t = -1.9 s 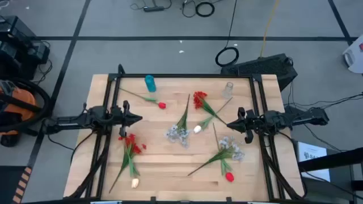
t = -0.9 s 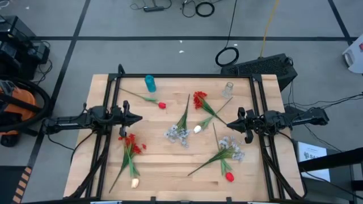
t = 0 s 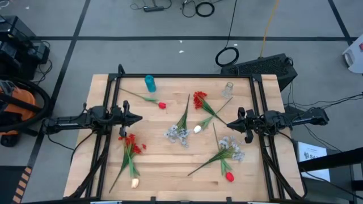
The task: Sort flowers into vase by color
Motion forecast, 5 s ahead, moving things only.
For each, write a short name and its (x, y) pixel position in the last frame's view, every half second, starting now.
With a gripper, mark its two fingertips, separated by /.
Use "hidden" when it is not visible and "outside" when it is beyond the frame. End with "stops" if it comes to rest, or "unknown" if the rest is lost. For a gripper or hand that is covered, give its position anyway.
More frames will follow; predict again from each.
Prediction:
white tulip: (212, 116) (212, 116) (212, 116) (212, 116) (211, 113) (216, 99) (225, 74) (230, 64) (231, 68) (232, 71) (227, 71)
robot's right gripper: (227, 125)/(227, 125) (217, 110)/(217, 110) (205, 107)/(205, 106) (209, 119)/(206, 114) (210, 122)/(209, 119) (209, 107)/(209, 107) (224, 66)/(224, 66) (229, 58)/(229, 58) (228, 67)/(229, 67) (230, 74)/(234, 71) (248, 82)/(253, 80)

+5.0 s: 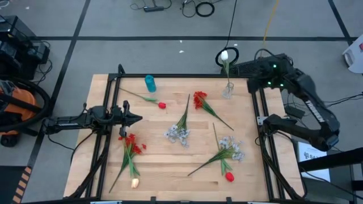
robot's left gripper: (143, 118)/(142, 119) (143, 118)/(142, 119) (142, 115)/(142, 115) (141, 110)/(141, 111) (148, 103)/(148, 103) (162, 105)/(162, 105) (167, 109)/(168, 113) (154, 99)/(156, 106) (150, 99)/(148, 106) (155, 101)/(151, 107) (157, 101)/(153, 106)
robot's right gripper: (248, 82)/(253, 80) (251, 102)/(251, 102) (227, 118)/(227, 118) (227, 132)/(227, 132) (228, 130)/(228, 130) (231, 138)/(231, 138) (226, 139)/(226, 139) (220, 140)/(220, 140) (214, 138)/(214, 138) stops

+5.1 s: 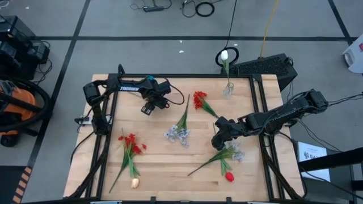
red tulip: (147, 99) (145, 105) (147, 94) (145, 63) (144, 53) (144, 53) (144, 56) (145, 58) (145, 62) (146, 66) (146, 67)
robot's left gripper: (155, 103)/(152, 108) (151, 112)/(151, 112) (168, 88)/(168, 89) (146, 42)/(146, 42) (145, 42)/(145, 42) (144, 42)/(144, 42) (142, 44)/(142, 44) (143, 47)/(143, 47) (145, 52)/(145, 52) (145, 56)/(146, 57) (140, 58)/(143, 61)

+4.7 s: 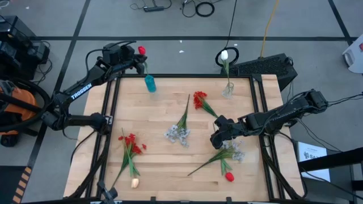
cream tulip: (130, 160) (130, 160) (130, 160) (130, 160) (130, 160) (130, 160) (130, 160) (130, 159) (130, 158) (136, 159) (148, 145)
robot's left gripper: (144, 55)/(147, 58) (137, 62)/(141, 65) (136, 76)/(139, 79) (147, 97)/(150, 100) (156, 119)/(158, 123) (144, 146)/(140, 150) (135, 160)/(130, 163) (133, 162)/(128, 166) (136, 166)/(132, 170) (132, 173)/(131, 173) (155, 153)/(154, 153)

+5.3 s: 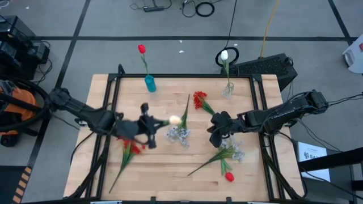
cream tulip: (160, 123) (179, 105) (180, 99) (180, 97) (180, 97) (180, 97) (180, 97) (180, 97) (180, 98) (180, 98) (186, 94)
robot's left gripper: (169, 121)/(169, 122) (183, 102)/(183, 103) (182, 91)/(182, 91) (182, 91)/(183, 92) (182, 92)/(183, 92) (182, 91)/(183, 91) (182, 91)/(183, 91) (182, 91)/(182, 91) (182, 91)/(183, 91) (183, 91)/(183, 92) (181, 91)/(182, 95)
robot's right gripper: (207, 130)/(207, 130) (194, 114)/(194, 114) (184, 107)/(185, 104) (180, 105)/(182, 100) (180, 102)/(181, 99) (180, 101)/(181, 99) (179, 100)/(180, 97) (179, 100)/(179, 99) (178, 102)/(179, 100) (179, 100)/(179, 99) (181, 96)/(181, 96)

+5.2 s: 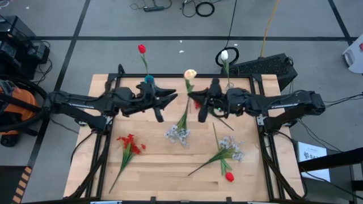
cream tulip: (189, 91) (221, 82) (226, 74) (232, 65) (234, 63) (232, 69) (231, 75) stops
robot's left gripper: (175, 90)/(177, 94) (159, 92)/(160, 96) (156, 98)/(156, 102) (156, 101)/(157, 105) (156, 101)/(157, 104) (156, 98)/(157, 102) (155, 96)/(156, 99) (157, 97)/(159, 100) (178, 111)/(179, 115) (206, 128)/(205, 132) (218, 136)/(216, 139)
robot's right gripper: (190, 93)/(190, 93) (221, 86)/(221, 86) (242, 76)/(242, 76) (237, 65)/(237, 65) (231, 62)/(231, 62) (230, 70)/(230, 70) (230, 75)/(232, 74) (242, 82)/(245, 81) (241, 99)/(241, 99) (242, 105)/(242, 105) (241, 107)/(241, 107)

